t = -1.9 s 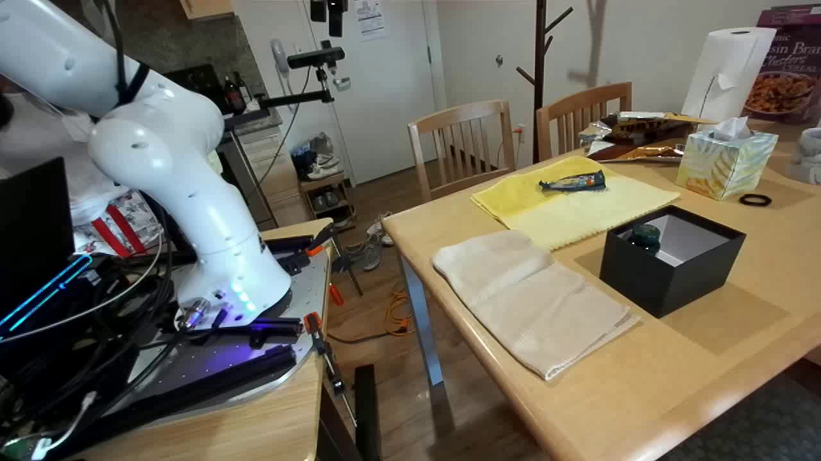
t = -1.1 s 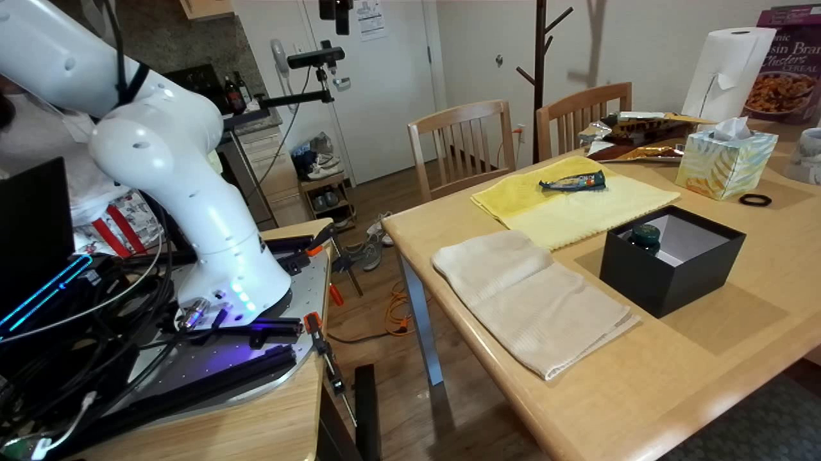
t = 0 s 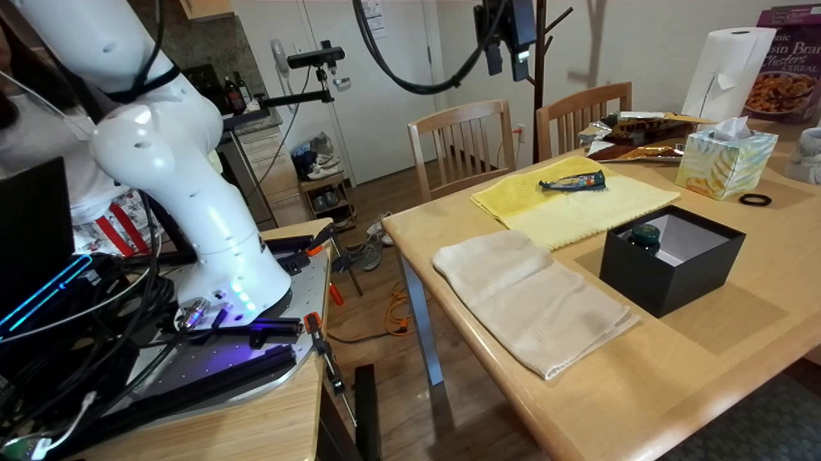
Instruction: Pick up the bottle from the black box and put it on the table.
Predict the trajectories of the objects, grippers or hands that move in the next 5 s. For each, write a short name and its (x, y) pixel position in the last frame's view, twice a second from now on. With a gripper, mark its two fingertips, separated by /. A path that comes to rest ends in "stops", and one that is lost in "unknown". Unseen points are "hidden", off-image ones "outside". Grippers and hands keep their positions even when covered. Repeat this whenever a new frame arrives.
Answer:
gripper: (522, 80)/(499, 75) (575, 86)/(547, 75) (578, 82)/(551, 67) (602, 115)/(581, 96) (632, 164)/(610, 140) (662, 189)/(634, 165) (660, 188)/(631, 163) (653, 193)/(626, 167) (654, 211)/(629, 183) (661, 227)/(637, 199) (659, 237)/(636, 209)

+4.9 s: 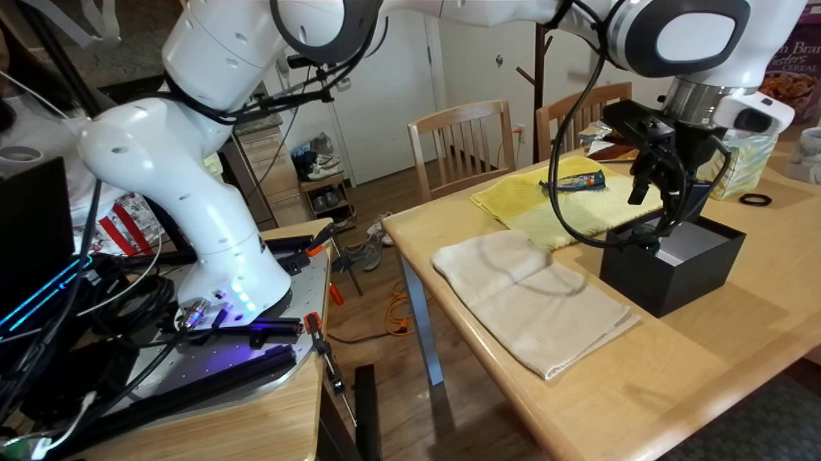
dark green bottle with white label: (643, 257) (643, 257) (644, 259) (642, 256) (639, 253) (633, 247) stops
open black box: (671, 260) (671, 260) (675, 262) (671, 260) (668, 258) (659, 249) stops
gripper: (660, 236)/(636, 207) (657, 250)/(635, 220) (650, 240)/(638, 224) (652, 237)/(644, 226) (659, 249)/(640, 223) (649, 249)/(631, 215) (650, 230)/(640, 194) (644, 213)/(643, 179) (650, 215)/(654, 183) (631, 212)/(649, 189) (647, 205)/(677, 185)

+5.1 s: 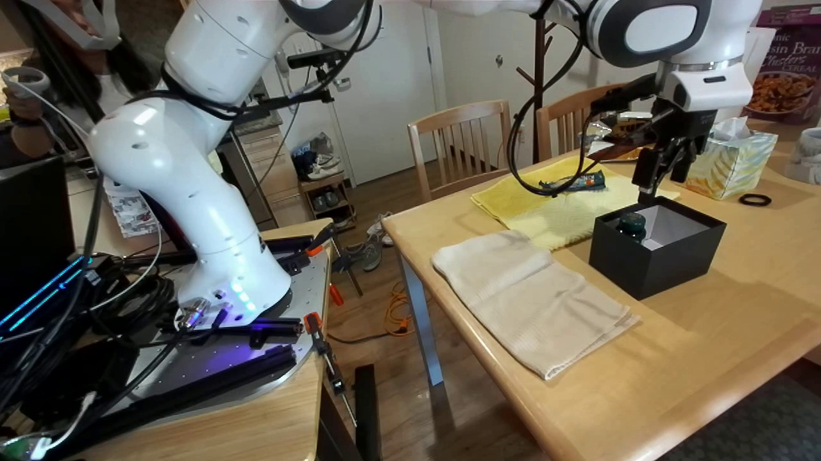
dark green bottle with white label: (630, 246) (630, 246) (630, 246) (630, 246) (630, 246) (630, 246) (631, 245) (631, 245) (632, 244) (634, 243) (647, 226)
gripper: (646, 203)/(677, 183) (609, 211)/(636, 192) (604, 216)/(632, 198) (609, 217)/(637, 199) (611, 219)/(640, 202) (617, 225)/(646, 206) (627, 226)/(656, 206) (625, 230)/(656, 209) (619, 236)/(641, 223) (621, 236)/(639, 224) (634, 223)/(652, 210)

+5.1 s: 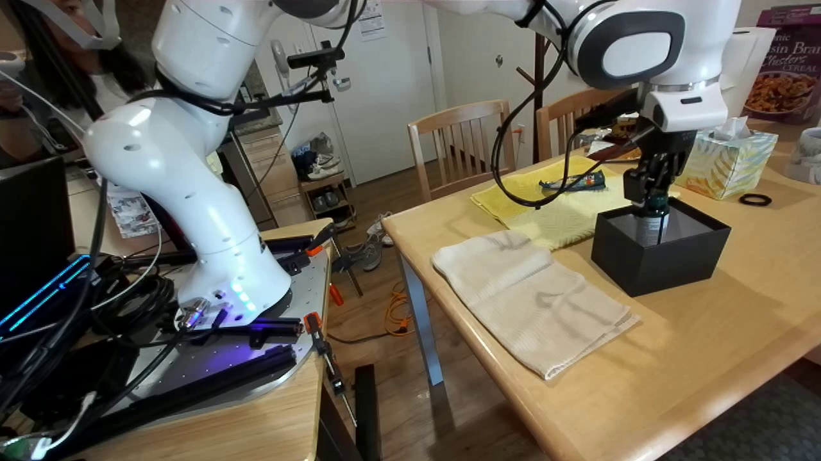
dark green bottle with white label: (650, 222) (673, 190) (668, 179) (656, 174) (630, 175) (571, 191) (533, 199) (512, 197) (503, 215) stops
gripper: (640, 215)/(658, 202) (663, 183)/(677, 170) (680, 157)/(679, 144) (675, 145)/(659, 136) (643, 165)/(618, 159) (574, 185)/(554, 180) (537, 195)/(520, 189) (516, 192)/(501, 186) (507, 216)/(494, 207) (507, 216)/(494, 207) (501, 213)/(488, 205)

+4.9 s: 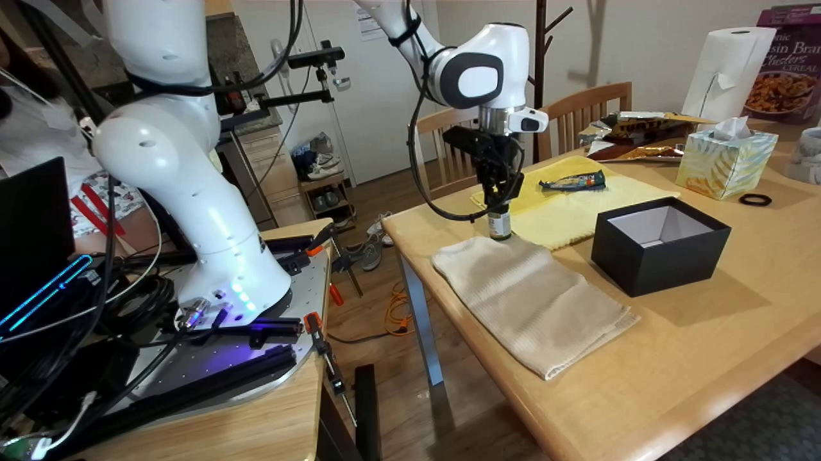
dark green bottle with white label: (499, 216) (491, 214) (486, 213) (487, 213) (488, 213) (491, 214) (489, 213) (485, 211) (478, 204) (468, 194) (469, 190)
gripper: (502, 213)/(490, 205) (491, 210)/(479, 202) (491, 209)/(478, 201) (497, 214)/(477, 200) (499, 213)/(480, 199) (496, 210)/(483, 201) (494, 208)/(483, 201) (489, 203)/(477, 198) (481, 190)/(469, 188) (471, 182)/(459, 180) (467, 183)/(456, 178)

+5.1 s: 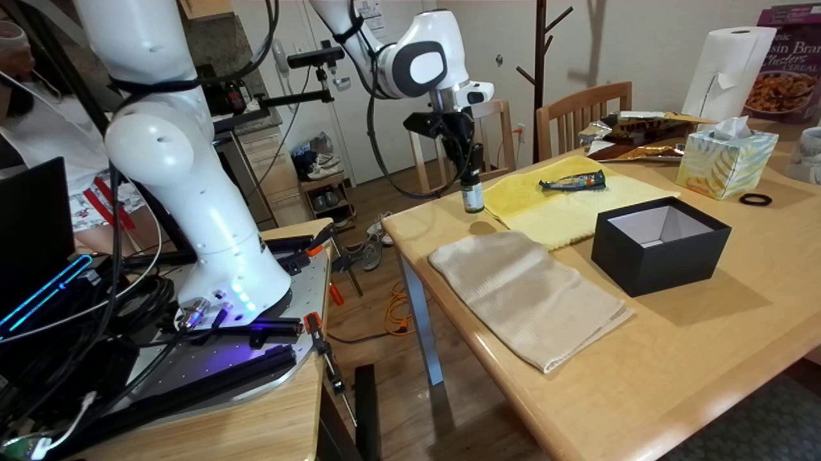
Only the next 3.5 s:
dark green bottle with white label: (471, 190) (490, 205) (501, 203) stops
gripper: (474, 184)/(463, 179) (494, 198)/(484, 192) (506, 196)/(497, 188) (508, 198)/(500, 190) (506, 218)/(492, 203) (510, 216)/(494, 203) (514, 187)/(496, 181) (506, 165)/(493, 161)

